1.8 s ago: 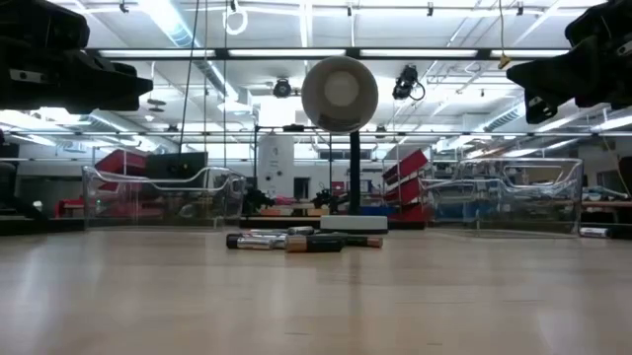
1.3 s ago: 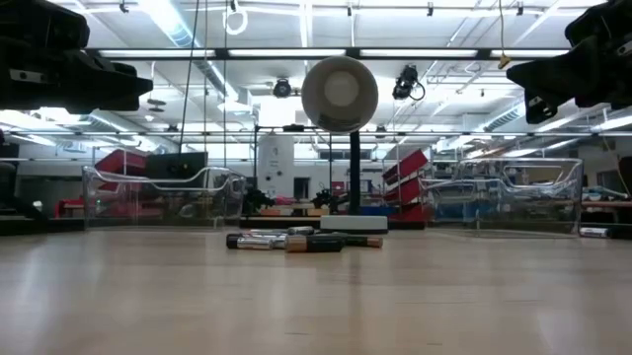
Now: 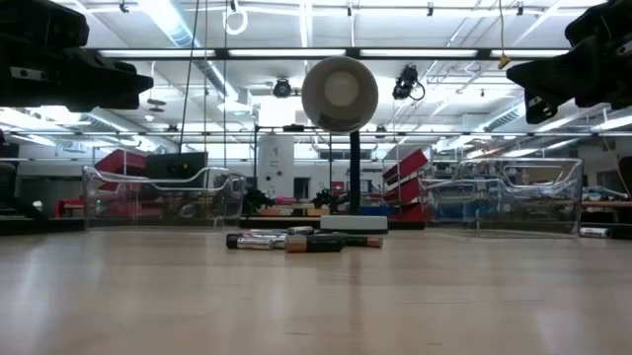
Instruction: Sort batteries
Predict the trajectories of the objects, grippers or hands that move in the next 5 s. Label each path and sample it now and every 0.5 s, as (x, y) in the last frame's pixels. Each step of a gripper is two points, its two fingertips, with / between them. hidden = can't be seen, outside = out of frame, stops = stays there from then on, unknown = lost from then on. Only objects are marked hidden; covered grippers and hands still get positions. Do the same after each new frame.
robot's left gripper: (149, 83)/(149, 83) (143, 29)/(143, 29) (142, 21)/(142, 20) (149, 8)/(149, 7) (167, 32)/(167, 32) (166, 34)/(165, 34) (166, 33)/(165, 33) (168, 36)/(168, 35) (177, 46)/(176, 46) (178, 47)/(178, 47) (178, 51)/(178, 51)
robot's right gripper: (510, 76)/(510, 76) (510, 75)/(510, 75) (516, 20)/(516, 21) (520, 3)/(519, 3) outside outside outside outside (376, 99)/(376, 99) (378, 203)/(378, 200) (367, 219)/(369, 213)

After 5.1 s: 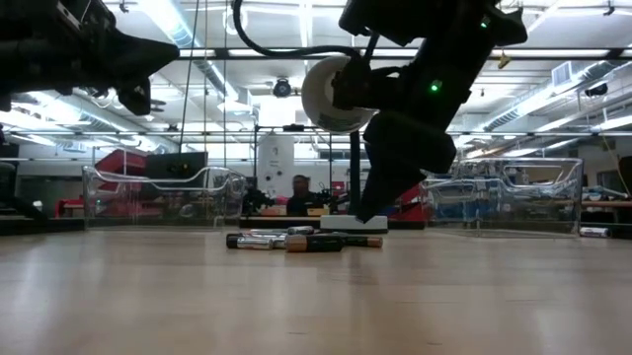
black and copper battery: (360, 242) (360, 242) (360, 242) (360, 241) (368, 232) (387, 207) (432, 141) (468, 128) (476, 169) (475, 190) (477, 198)
robot's right gripper: (362, 220)/(364, 214) (370, 238)/(375, 231) (370, 251)/(376, 246) (380, 256)/(382, 255) (382, 257)/(382, 256) (396, 208)/(396, 208) (431, 122)/(432, 122) (474, 126)/(475, 126) (478, 175)/(478, 175) (470, 192)/(471, 192) (475, 200)/(478, 201)

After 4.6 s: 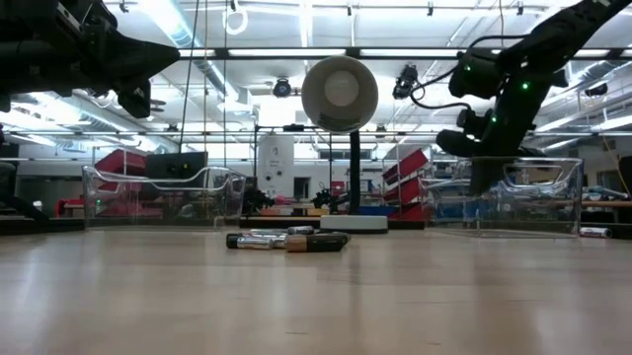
black and copper battery: (475, 193) (477, 199) (472, 226) stops
robot's right gripper: (473, 196)/(474, 196) (474, 200)/(479, 201) (462, 193)/(468, 194) (403, 137)/(407, 139) (386, 62)/(387, 68) (345, 76)/(345, 81) (289, 113)/(289, 115) (312, 163)/(311, 162) (322, 215)/(320, 209) (327, 263)/(326, 253) (331, 266)/(330, 261)

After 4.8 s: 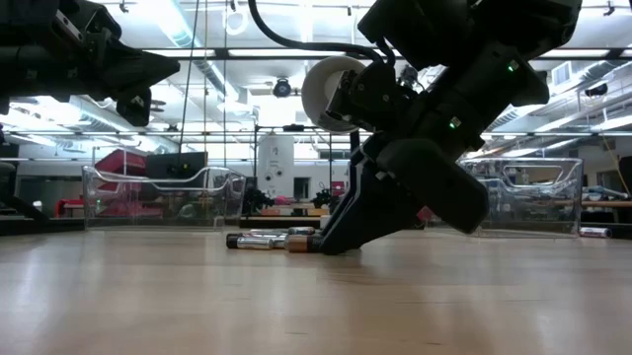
black and copper battery: (314, 244) (314, 244) (316, 240) (318, 234) (327, 184) (368, 117) (437, 107) (486, 140) (491, 184) (493, 193) (491, 193)
robot's right gripper: (329, 265)/(327, 257) (333, 267)/(332, 264) (325, 258)/(325, 256) (330, 248)/(329, 246) (331, 194)/(331, 194) (377, 106)/(377, 108) (451, 105)/(454, 106) (490, 141)/(494, 140) (490, 184)/(494, 184) (493, 194)/(497, 193) (490, 193)/(495, 193)

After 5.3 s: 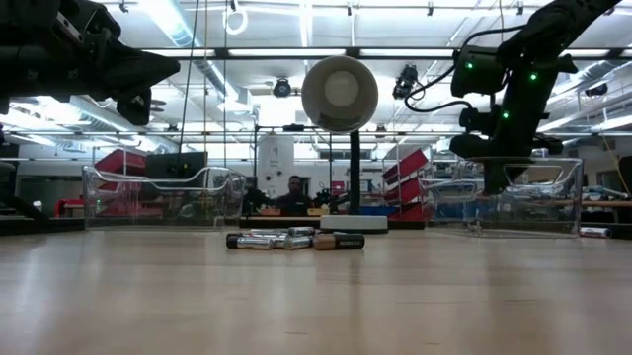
black and copper battery: (491, 192) (491, 208) (491, 224) (500, 228) (511, 228) stops
robot's left gripper: (178, 67)/(178, 67) (178, 67)/(178, 67) (178, 67)/(178, 67) (179, 69)/(179, 69) (179, 81)/(179, 80) (178, 94)/(178, 93) (178, 94)/(178, 94) (177, 100)/(177, 99) stops
robot's right gripper: (490, 193)/(494, 193) (484, 192)/(492, 191) (475, 186)/(481, 185) (451, 134)/(457, 137) (412, 42)/(414, 49) outside/(394, 8) outside outside (296, 87)/(300, 89) (278, 164)/(284, 163) (276, 203)/(284, 200)

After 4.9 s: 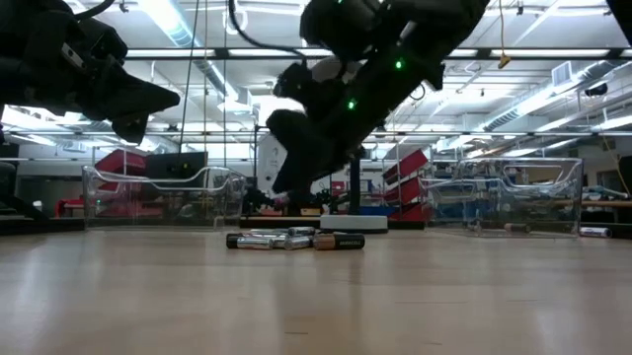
black and copper battery: (339, 242) (339, 242) (341, 242) (348, 243) (355, 244) stops
silver and black battery: (301, 231) (305, 232) (319, 232) (336, 233) (345, 233) (350, 233) stops
black and copper battery: hidden hidden (290, 234) (292, 234) (292, 234) (291, 221) (289, 183) (286, 145) (288, 91) (331, 35) (397, 21)
black and copper battery: hidden (303, 236) (318, 236) (340, 236) (357, 236) (375, 236) (396, 235) (417, 235) (438, 235) (457, 235) (460, 235)
robot's left gripper: (177, 101)/(177, 100) (178, 102)/(177, 102) (178, 103)/(178, 103) (177, 105)/(177, 104) (177, 105)/(177, 105) (177, 105)/(177, 105) (177, 105)/(177, 104) (177, 105)/(177, 105) (177, 105)/(177, 105) (177, 106)/(177, 106) (175, 116)/(175, 116)
robot's right gripper: (276, 191)/(284, 190) (279, 221)/(291, 216) (287, 230)/(298, 224) (291, 239)/(302, 235) (295, 239)/(299, 237) (292, 236)/(295, 235) (288, 211)/(291, 210) (287, 165)/(290, 165) (297, 91)/(300, 93) (341, 36)/(343, 39) (407, 18)/(409, 23)

